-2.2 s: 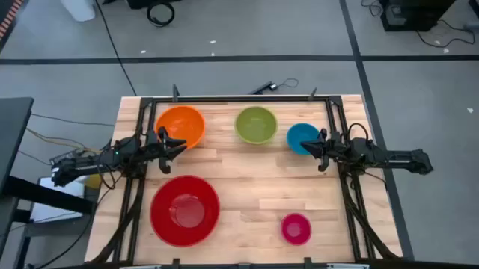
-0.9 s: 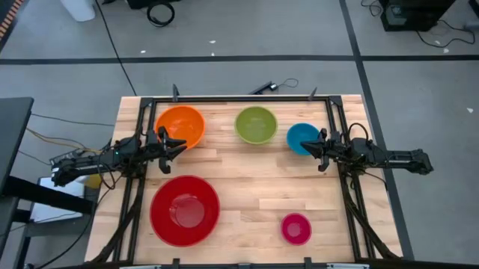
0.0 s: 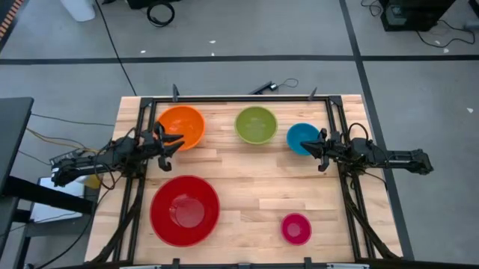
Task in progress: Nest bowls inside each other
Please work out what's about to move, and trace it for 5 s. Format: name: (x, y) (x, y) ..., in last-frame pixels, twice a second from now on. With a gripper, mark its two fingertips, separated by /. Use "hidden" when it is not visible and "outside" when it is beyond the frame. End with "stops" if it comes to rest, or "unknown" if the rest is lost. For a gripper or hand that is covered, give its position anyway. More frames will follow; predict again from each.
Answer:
red bowl: (185, 211) (185, 211) (185, 211) (185, 211) (185, 211) (185, 211) (185, 211) (185, 211) (185, 211) (204, 202) (235, 189)
robot's left gripper: (183, 137)/(184, 142) (182, 136)/(182, 140) (176, 130)/(175, 134) (175, 130)/(174, 134) (182, 137)/(181, 140) (184, 157)/(181, 159) (176, 158)/(175, 161) (177, 153)/(177, 156) (177, 153)/(177, 156) (177, 152)/(177, 155) (177, 147)/(177, 150)
robot's right gripper: (300, 143)/(300, 143) (300, 143)/(300, 143) (327, 112)/(327, 112) (347, 107)/(348, 107) (306, 124)/(306, 124) (260, 123)/(261, 123) (218, 153)/(220, 152) (199, 173)/(202, 169) (197, 186)/(199, 181) (204, 183)/(204, 183) (247, 158)/(247, 157)

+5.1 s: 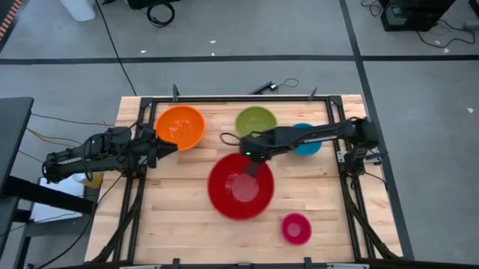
red bowl: (241, 186) (251, 180) stops
orange bowl: (180, 128) (180, 128) (180, 128) (180, 128) (180, 128) (179, 128) (179, 128) (179, 128) (190, 127) (208, 126) (238, 133)
robot's left gripper: (177, 146)/(177, 149) (179, 143)/(180, 146) (186, 146)/(188, 148) (189, 140)/(191, 142) (189, 146)/(191, 148) (188, 148)/(190, 150) (188, 149)/(190, 151) (189, 150)/(190, 152) (189, 150)/(191, 153) (192, 150)/(194, 152) (196, 134)/(196, 137)
robot's right gripper: (254, 158)/(254, 157) (271, 157)/(272, 156) (272, 154)/(276, 151) (232, 136)/(235, 133) (207, 131)/(211, 129) (204, 125)/(208, 124) (200, 122)/(205, 122) (201, 119)/(206, 119) (196, 130)/(203, 130) (208, 126)/(208, 126) (255, 111)/(255, 111)

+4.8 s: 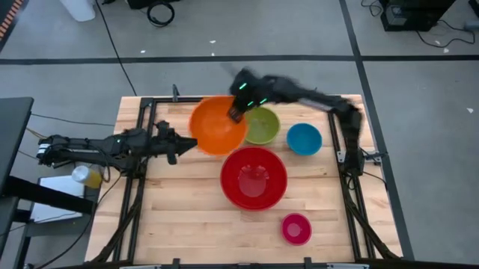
red bowl: (254, 178) (254, 178) (254, 178) (255, 176) (255, 176) (255, 176) (255, 176) (256, 182) (256, 189) stops
orange bowl: (219, 126) (257, 147) (253, 178) (255, 177) (255, 177) (255, 177) (255, 177) (256, 182) (256, 188) stops
green bowl: (259, 125) (259, 125) (259, 125) (259, 125) (259, 125) (254, 126) (254, 126) (256, 130) (259, 145) (260, 185) (257, 185)
robot's left gripper: (196, 140)/(197, 142) (197, 131)/(198, 134) (204, 136)/(206, 138) (209, 143)/(211, 145) (208, 147)/(211, 149) (206, 159)/(208, 161) (204, 163)/(207, 166) (204, 162)/(207, 165) (204, 161)/(207, 164) (204, 156)/(207, 159) (204, 156)/(207, 159)
robot's right gripper: (232, 107)/(232, 106) (264, 137)/(265, 136) (268, 161)/(269, 160) (265, 149)/(270, 144) (279, 113)/(285, 110) (274, 122)/(280, 119) (270, 120)/(276, 118) (269, 127)/(269, 126) (270, 135)/(271, 135) (265, 167)/(266, 166) (265, 166)/(268, 161)

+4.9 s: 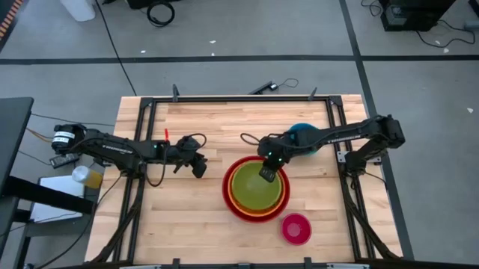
blue bowl: (304, 139) (304, 139) (303, 139) (297, 139) (278, 140) (265, 168) (258, 185) stops
pink bowl: (296, 229) (296, 229) (296, 229) (296, 229) (296, 229) (296, 229) (296, 228) (298, 227) (299, 225) (294, 230) (288, 222)
robot's left gripper: (204, 156)/(207, 160) (203, 153)/(206, 156) (203, 154)/(207, 157) (204, 155)/(207, 158) (204, 153)/(206, 157) (203, 147)/(206, 150) stops
robot's right gripper: (264, 169)/(266, 166) (287, 144)/(294, 138) (312, 139)/(322, 135) (309, 144)/(312, 143) (284, 135)/(284, 134) (269, 172)/(270, 171) (277, 166)/(284, 162) (300, 207)/(305, 202) (303, 222)/(307, 217) (303, 224)/(306, 220) (300, 221)/(300, 221)

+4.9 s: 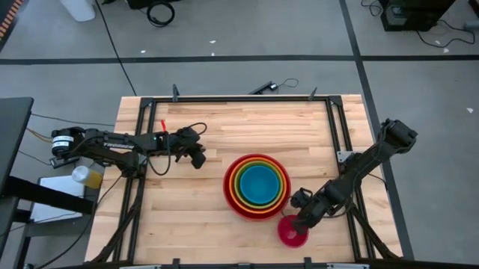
pink bowl: (293, 231) (268, 185) (261, 179) stops
robot's left gripper: (202, 146)/(205, 150) (204, 145)/(207, 148) (203, 149)/(206, 152) (204, 151)/(207, 154) (215, 142)/(218, 145) (192, 105)/(193, 105) (180, 133)/(180, 133) (189, 140)/(189, 140) (189, 141)/(189, 141) (191, 155)/(191, 155) (190, 156)/(190, 156)
robot's right gripper: (301, 225)/(301, 224) (284, 178)/(285, 177) (271, 176)/(272, 176) (265, 168)/(272, 163) (290, 152)/(298, 147) (294, 115)/(294, 110) (321, 124)/(321, 124) (300, 146)/(300, 146) (303, 148)/(303, 148) (300, 151)/(300, 151) (300, 152)/(300, 152)

